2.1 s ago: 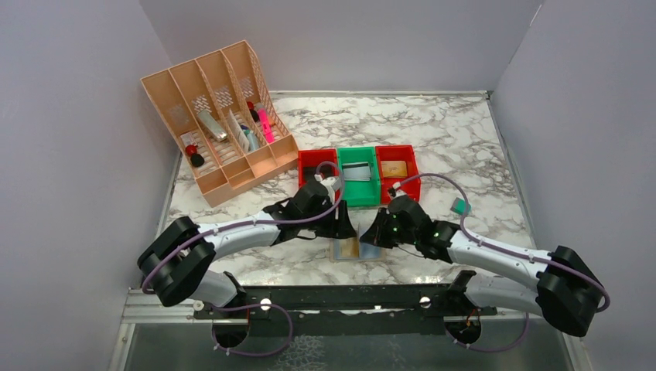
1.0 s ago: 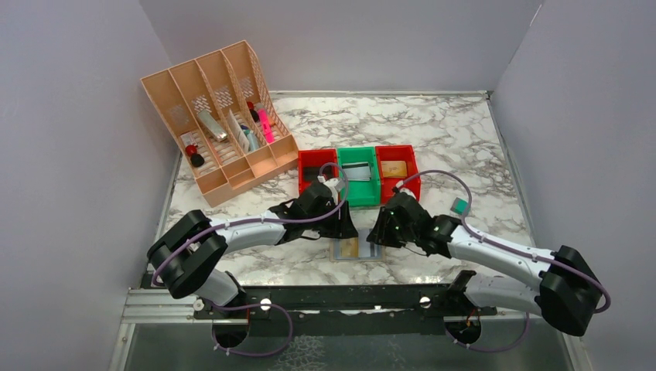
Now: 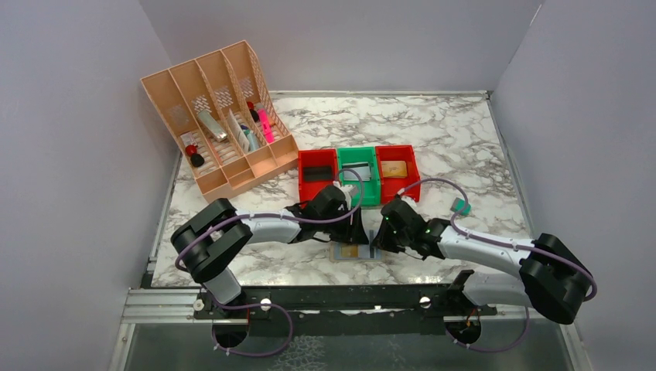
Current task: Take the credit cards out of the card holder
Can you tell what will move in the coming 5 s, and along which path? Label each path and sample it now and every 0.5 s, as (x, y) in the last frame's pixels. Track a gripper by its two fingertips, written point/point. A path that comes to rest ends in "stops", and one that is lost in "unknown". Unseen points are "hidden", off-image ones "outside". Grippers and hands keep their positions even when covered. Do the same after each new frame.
grey card with black stripe: (367, 244) (366, 244) (366, 244) (365, 244) (365, 244) (364, 244) (363, 244) (363, 245) (360, 243) (355, 239) (350, 235)
robot's left gripper: (357, 240)/(368, 242) (359, 240)/(369, 240) (360, 240)/(361, 240) (359, 238)/(359, 238) (360, 240)/(362, 240) (358, 242)/(359, 242) (357, 242)/(357, 242) (357, 243)/(357, 243) (356, 244)/(359, 245) (355, 243)/(355, 243) (349, 236)/(349, 236)

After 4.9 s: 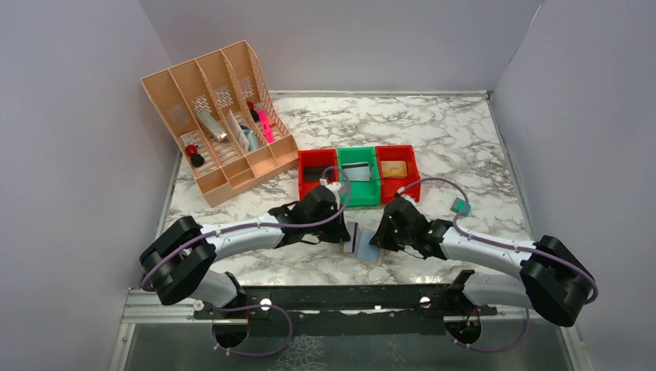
grey card with black stripe: (351, 237) (347, 227) (335, 217) (340, 227) (345, 237) (347, 241) (349, 237) (354, 218) (365, 191) (357, 177) (352, 174)
robot's left gripper: (350, 238)/(350, 238) (348, 228)/(348, 228) (335, 222)/(335, 222) (334, 233)/(334, 233) (344, 240)/(344, 240) (344, 245)/(344, 245) (337, 234)/(343, 236) (313, 199)/(336, 206) (275, 196)/(304, 201) (267, 196)/(297, 200) (261, 197)/(292, 200)
robot's right gripper: (371, 242)/(375, 243) (369, 226)/(381, 227) (371, 235)/(383, 235) (363, 251)/(374, 250) (350, 245)/(357, 244) (348, 241)/(350, 240) (351, 238)/(351, 238) (357, 217)/(357, 217) (372, 191)/(372, 191) (358, 169)/(358, 169) (360, 165)/(360, 165)

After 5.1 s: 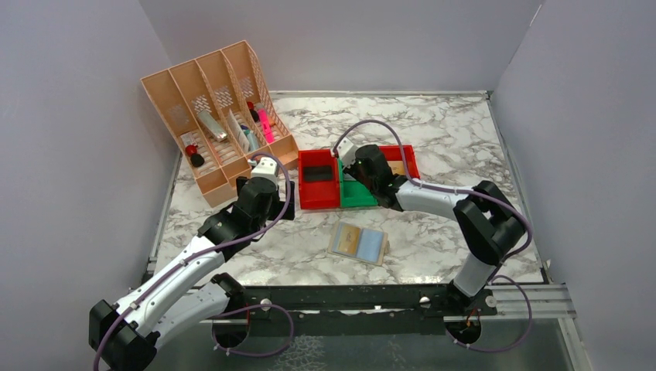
robot's left gripper: (261, 197)/(291, 200) (260, 197)/(291, 201) (260, 198)/(291, 201) (260, 198)/(291, 201) (260, 198)/(291, 201) (260, 198)/(290, 201) (260, 198)/(290, 201) (259, 198)/(290, 201) (260, 199)/(290, 202) (268, 200)/(297, 204) (311, 211)/(329, 215)
robot's right gripper: (359, 162)/(359, 162) (356, 162)/(356, 162) (354, 165)/(355, 163) (355, 173)/(358, 167) (350, 165)/(355, 161) (350, 184)/(352, 184) (348, 182)/(350, 182) (350, 177)/(354, 177) (347, 177)/(354, 176) (351, 213)/(360, 212) (354, 241)/(359, 243)

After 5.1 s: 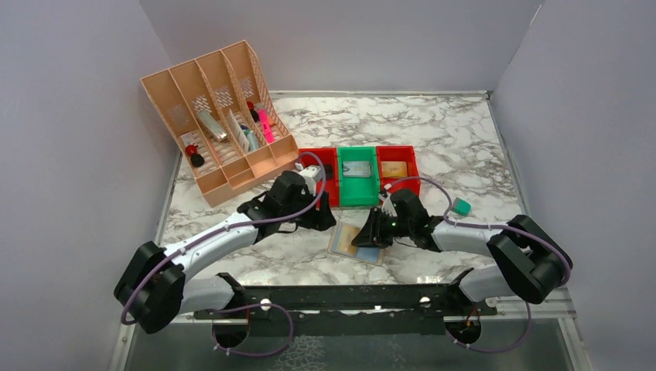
robot's left gripper: (320, 217)/(335, 222) (339, 235)/(346, 238) (346, 237)/(347, 238) (341, 234)/(347, 236) (344, 233)/(347, 234) (342, 236)/(347, 238) (344, 234)/(348, 236) (340, 237)/(346, 239) (335, 235)/(339, 236) (335, 236)/(337, 237) (334, 242)/(340, 244)

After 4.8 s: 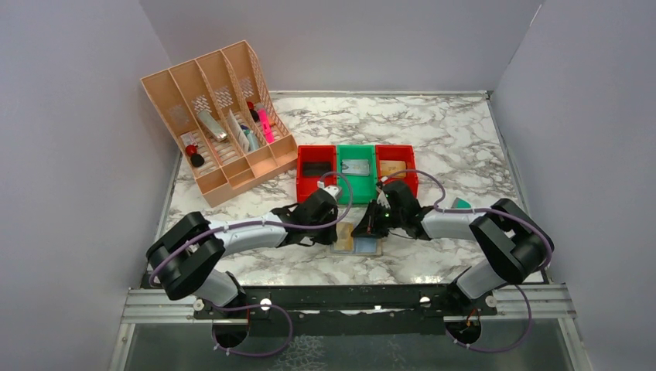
robot's left gripper: (335, 239)/(337, 239) (332, 236)/(343, 240) (338, 241)/(342, 242) (341, 242)/(341, 242) (341, 243)/(342, 243) (340, 243)/(340, 243) (340, 243)/(340, 243) (339, 243)/(339, 243) (338, 242)/(338, 242) (335, 241)/(340, 242) (348, 240)/(349, 240)
robot's right gripper: (352, 235)/(352, 235) (351, 232)/(354, 232) (350, 237)/(353, 237) (353, 235)/(358, 236) (354, 238)/(356, 239) (357, 238)/(357, 238) (360, 240)/(360, 240) (356, 245)/(356, 245) (361, 240)/(361, 240) (366, 244)/(366, 244) (365, 244)/(365, 244)

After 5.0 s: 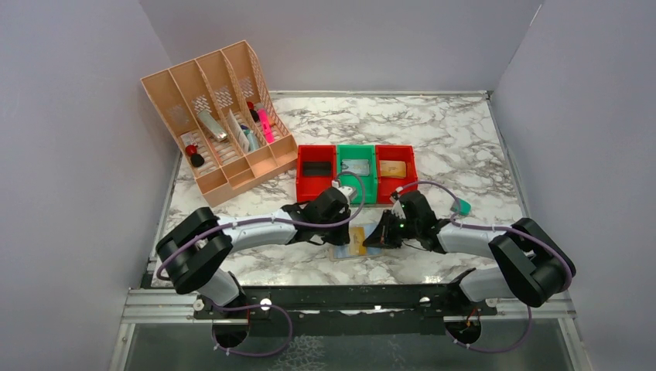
gold card: (357, 241) (357, 240) (356, 239) (356, 239) (357, 238) (358, 234) (360, 227) (374, 197) (398, 171) (390, 168) (390, 168)
robot's left gripper: (349, 241)/(350, 241) (349, 245)/(349, 245) (349, 245)/(349, 245) (349, 245)/(349, 245) (349, 245)/(349, 245) (345, 244)/(346, 244) (335, 237)/(344, 239) (297, 211)/(326, 217) (266, 197)/(296, 199) stops
robot's right gripper: (365, 244)/(365, 244) (362, 241)/(365, 243) (361, 240)/(363, 241) (357, 243)/(359, 244) (358, 239)/(360, 240) (361, 236)/(361, 236) (364, 229)/(364, 229) (378, 200)/(378, 200) (402, 176)/(402, 176) (402, 157)/(402, 157) (399, 160)/(399, 160)

